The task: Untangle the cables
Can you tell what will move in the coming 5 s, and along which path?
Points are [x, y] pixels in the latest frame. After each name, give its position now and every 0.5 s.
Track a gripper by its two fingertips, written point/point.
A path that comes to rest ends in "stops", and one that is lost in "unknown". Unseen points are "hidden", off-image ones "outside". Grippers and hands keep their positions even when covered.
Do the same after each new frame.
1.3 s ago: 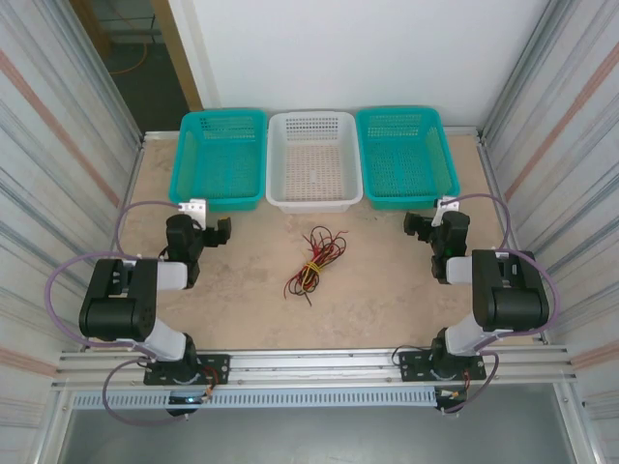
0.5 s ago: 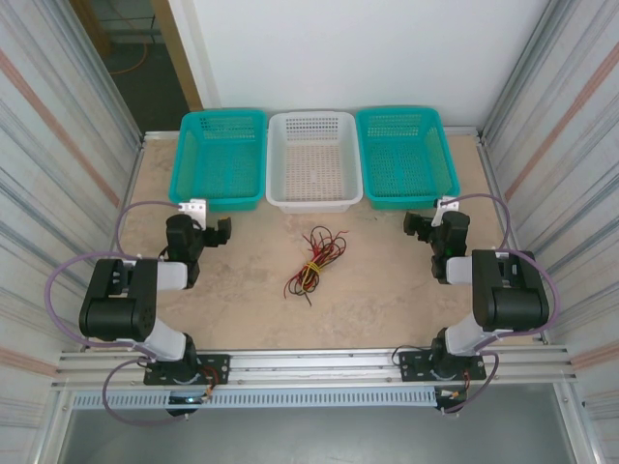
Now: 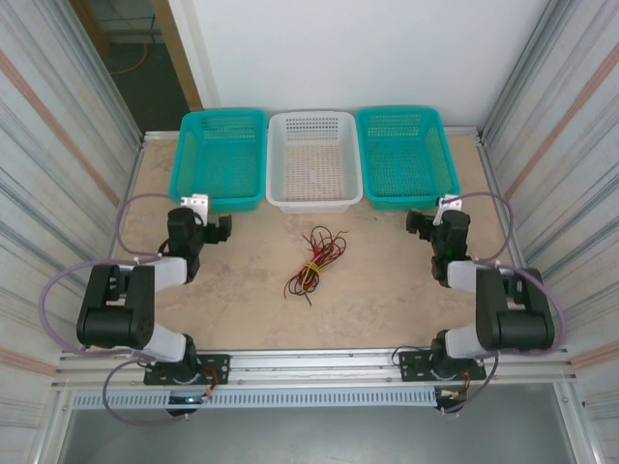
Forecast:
yellow cable: [311, 270] [311, 270] [311, 270] [311, 270] [310, 262] [309, 255] [294, 215] [289, 223] [284, 222] [279, 221] [279, 217]
red cable: [317, 260] [317, 260] [317, 260] [317, 260] [312, 253] [308, 246] [290, 203] [285, 213] [280, 212] [275, 211] [274, 208]
red cable: [314, 265] [314, 265] [314, 265] [314, 265] [311, 259] [308, 253] [293, 213] [289, 220] [284, 219] [280, 218] [279, 215]
black cable: [315, 262] [315, 262] [315, 262] [315, 262] [311, 255] [308, 248] [289, 204] [284, 212] [280, 210] [276, 209] [275, 205]
yellow cable: [312, 267] [312, 267] [312, 267] [312, 267] [310, 260] [309, 252] [293, 210] [288, 218] [283, 218] [279, 218] [278, 215]
robot's left gripper: [193, 213]/[225, 216] [196, 207]/[230, 207] [218, 232]/[242, 228] [233, 244]/[253, 238] [234, 239]/[253, 234] [229, 230]/[254, 219] [263, 203]/[273, 197] [279, 203]/[285, 201] [283, 206]/[285, 203] [288, 207]/[288, 206] [268, 190]/[269, 189]
robot's right gripper: [416, 210]/[449, 214] [439, 206]/[472, 223] [331, 262]/[364, 261] [302, 273]/[331, 273] [304, 274]/[316, 274] [315, 266]/[317, 265] [302, 224]/[304, 224] [298, 233]/[299, 232] [297, 236]/[298, 235] [296, 238]/[299, 236] [335, 203]/[368, 191]

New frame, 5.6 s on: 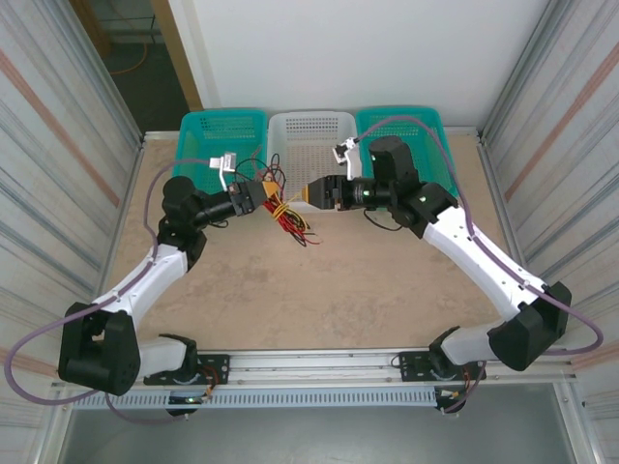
yellow cable: [284, 210] [287, 218] [305, 211] [291, 189] [278, 168] [268, 160] [283, 166] [292, 165] [273, 152] [249, 146] [263, 156]
red cable: [278, 203] [281, 206] [301, 198] [282, 175] [263, 152] [251, 145] [264, 164] [272, 169] [257, 147] [233, 129] [228, 153]
red cable: [281, 210] [286, 215] [305, 207] [287, 181] [269, 156] [257, 148] [271, 168] [280, 174] [264, 150] [241, 130] [234, 155]
black cable: [278, 199] [281, 203] [301, 196] [281, 173] [262, 149] [250, 141] [264, 159] [273, 163] [257, 141] [235, 126] [228, 148]
yellow cable: [281, 209] [286, 214] [305, 208] [287, 182] [270, 156] [257, 147] [272, 166] [281, 172] [265, 148] [240, 128] [235, 154]
robot's left gripper: [277, 189]/[277, 188] [282, 193]/[282, 193] [301, 190]/[300, 191] [304, 160]/[304, 161] [260, 133]/[262, 133] [238, 139]/[241, 138] [251, 153]/[252, 152] [272, 155]/[272, 156] [247, 128]/[247, 129] [220, 120]/[221, 119] [220, 145]/[222, 145]
robot's right gripper: [303, 194]/[315, 193] [302, 197]/[303, 197] [321, 175]/[322, 175] [311, 175]/[311, 175] [304, 177]/[304, 177] [301, 190]/[301, 191] [326, 119]/[327, 119] [335, 107]/[335, 107] [290, 169]/[291, 169] [277, 200]/[278, 200] [328, 149]/[329, 149]

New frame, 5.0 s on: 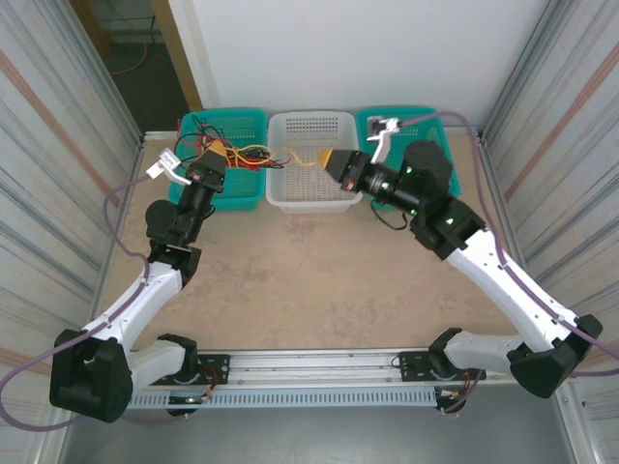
yellow cable: [263, 156] [282, 167] [319, 157] [355, 147] [377, 148] [373, 166] [359, 182] [345, 185] [331, 187] [321, 190] [287, 171]
red cable: [228, 153] [249, 173] [263, 204] [277, 235] [292, 255] [309, 246] stops
red cable: [234, 155] [257, 178] [271, 209] [285, 241] [299, 262] [316, 252] stops
black cable: [228, 148] [248, 168] [262, 200] [277, 232] [294, 256] [311, 256] stops
yellow cable: [235, 154] [255, 174] [269, 205] [283, 236] [297, 256] [311, 245] stops
robot's left gripper: [217, 144]/[219, 144] [242, 162]/[243, 163] [241, 179]/[241, 179] [225, 197]/[226, 197] [284, 246]/[291, 244] [259, 241]/[288, 236] [250, 192]/[273, 204] [308, 184]/[322, 202] [318, 198]/[321, 202] [320, 206]/[320, 206] [303, 197]/[303, 197]
robot's right gripper: [322, 155]/[323, 155] [352, 122]/[352, 123] [461, 159]/[461, 160] [516, 126]/[516, 127] [494, 102]/[494, 103] [478, 107]/[479, 108] [446, 111]/[447, 112] [402, 122]/[402, 122] [388, 123]/[388, 124] [384, 126]/[384, 126] [387, 125]/[407, 138]

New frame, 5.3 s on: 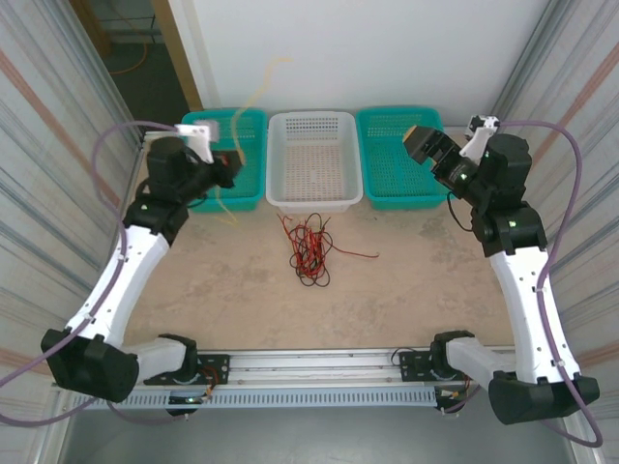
yellow cable: [240, 140] [193, 122] [207, 140] [212, 150] stops
red cable: [309, 246] [309, 246] [309, 246] [309, 246] [309, 246] [310, 247] [312, 248] [315, 249] [322, 249] [322, 246] [314, 238]
red cable: [316, 252] [316, 252] [316, 252] [316, 252] [316, 252] [317, 253] [318, 254] [321, 257] [330, 267] stops
black cable: [311, 256] [311, 256] [311, 256] [311, 256] [311, 256] [312, 258] [313, 259] [316, 261] [325, 267] stops
yellow cable: [311, 245] [311, 245] [311, 245] [311, 245] [311, 245] [313, 246] [314, 247] [317, 249] [324, 258] stops
robot's left gripper: [240, 153]/[241, 153] [198, 128]/[199, 128] [203, 154]/[215, 132] [204, 141]/[222, 129] [259, 248]/[271, 246] [262, 250]/[272, 249] [263, 248]/[273, 246] [281, 230]/[296, 233] [330, 219]/[342, 238] [341, 221]/[342, 221] [327, 199]/[328, 200]
robot's right gripper: [410, 134]/[432, 151] [389, 160]/[409, 174] [381, 169]/[403, 182] [363, 193]/[384, 203] [323, 250]/[337, 251] [318, 246]/[328, 246] [321, 244]/[324, 243] [333, 223]/[334, 223] [335, 196]/[336, 196] [339, 182]/[340, 182] [339, 216]/[358, 216]

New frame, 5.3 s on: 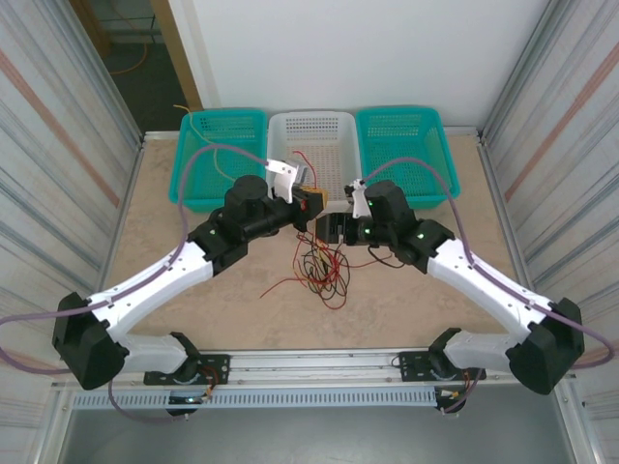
red cable: [309, 233] [287, 223] [276, 215] [280, 210] [293, 211] [307, 212] [309, 219] [304, 212] [323, 173] [349, 131] [395, 86]
red cable: [331, 270] [317, 264] [307, 259] [304, 253] [321, 250] [339, 246] [339, 262] [332, 272] stops
black cable: [324, 269] [308, 262] [297, 254] [291, 247] [309, 239] [327, 230] [324, 246] [315, 257] stops
yellow cable: [322, 258] [305, 250] [294, 242] [291, 237] [307, 232] [323, 227] [317, 241] [305, 257] [306, 259] [307, 266] [309, 275]
robot's left gripper: [326, 194]/[327, 194] [304, 177]/[305, 178] [280, 167]/[281, 167] [296, 169]/[297, 169] [296, 169]/[296, 169] [203, 211]/[203, 210] [218, 251]/[218, 250] [217, 243]/[234, 228] [263, 226]/[278, 221] [281, 240]/[290, 237] [273, 242]/[290, 237]
robot's right gripper: [316, 227]/[334, 226] [323, 250]/[327, 250] [319, 239]/[335, 240] [300, 216]/[316, 212] [303, 210]/[305, 209] [365, 193]/[366, 193] [359, 196]/[359, 196] [346, 171]/[346, 171] [366, 126]/[366, 126] [413, 80]/[414, 80] [479, 35]/[479, 35]

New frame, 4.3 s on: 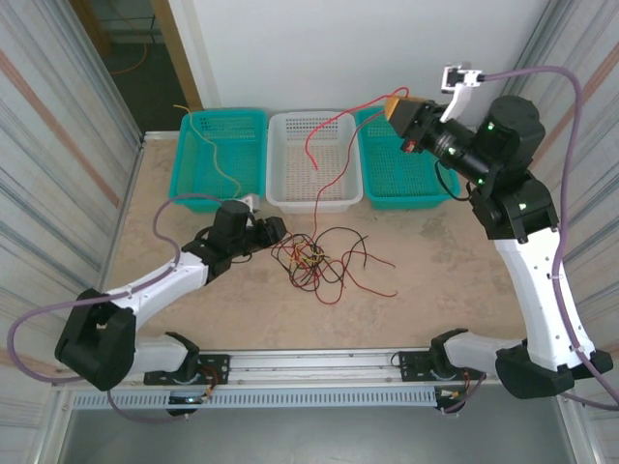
red cable: [339, 151] [366, 101] [445, 64] [435, 97] [425, 130] [405, 140] [392, 162] [388, 169] stops
yellow cable: [307, 261] [308, 274] stops
robot's left gripper: [275, 231]/[286, 227] [277, 247]/[291, 242] [266, 230]/[286, 225] [263, 231]/[282, 226] [262, 231]/[281, 226] [261, 231]/[280, 226] [261, 234]/[280, 229] [261, 234]/[281, 230] [271, 239]/[286, 239] [275, 235]/[289, 235] [278, 227]/[292, 227]
robot's right gripper: [391, 100]/[391, 100] [461, 41]/[461, 42] [498, 47]/[498, 48] [481, 95]/[481, 96] [497, 139]/[497, 140] [465, 140]/[465, 141] [433, 153]/[442, 156] [431, 135]/[452, 142] [365, 201]/[383, 203] [375, 249]/[391, 254] [383, 259]/[386, 260]

